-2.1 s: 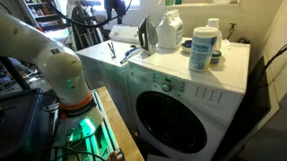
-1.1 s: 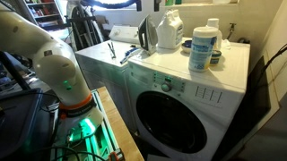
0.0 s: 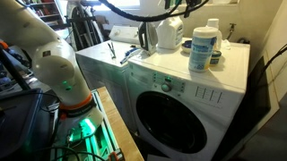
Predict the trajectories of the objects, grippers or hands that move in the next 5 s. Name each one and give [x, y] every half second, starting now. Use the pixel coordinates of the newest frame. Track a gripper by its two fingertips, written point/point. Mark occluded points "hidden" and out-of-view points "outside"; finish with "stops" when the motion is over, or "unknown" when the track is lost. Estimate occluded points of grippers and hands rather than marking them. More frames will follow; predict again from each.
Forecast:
white flip lid of wipes canister: [205, 30] [205, 30] [205, 30] [205, 30] [205, 30] [205, 30] [205, 30] [205, 28] [204, 22] [202, 17] [199, 16]
gripper: [186, 18]/[168, 10] [188, 19]/[170, 11] [202, 25]/[187, 13] [210, 30]/[196, 17] [217, 31]/[203, 18] [217, 33]/[204, 20] [216, 32]/[203, 20] [216, 31]/[204, 17] [209, 23]/[198, 8] [206, 14]/outside [199, 9]/outside

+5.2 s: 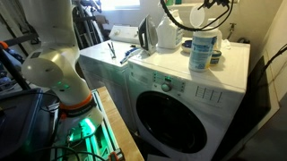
white flip lid of wipes canister: [197, 16] [200, 21] [203, 26] [205, 29] [205, 29] [205, 29] [205, 29] [204, 25] [201, 22] [195, 23] [189, 24]
gripper: [198, 10]/outside [204, 1]/outside outside outside [224, 17]/[209, 4] [217, 34]/[206, 19] [213, 33]/[203, 18] [211, 26]/[201, 10] [204, 18]/[194, 2] [195, 15]/[185, 1] [191, 22]/[181, 9]

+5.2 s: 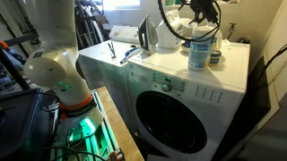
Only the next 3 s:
white flip lid of wipes canister: [187, 24] [185, 30] [185, 30] [187, 28] stops
gripper: [189, 24]/[179, 12] [188, 29]/[177, 17] [187, 29]/[177, 17] [190, 23]/[178, 12] [197, 14]/[184, 4] outside outside

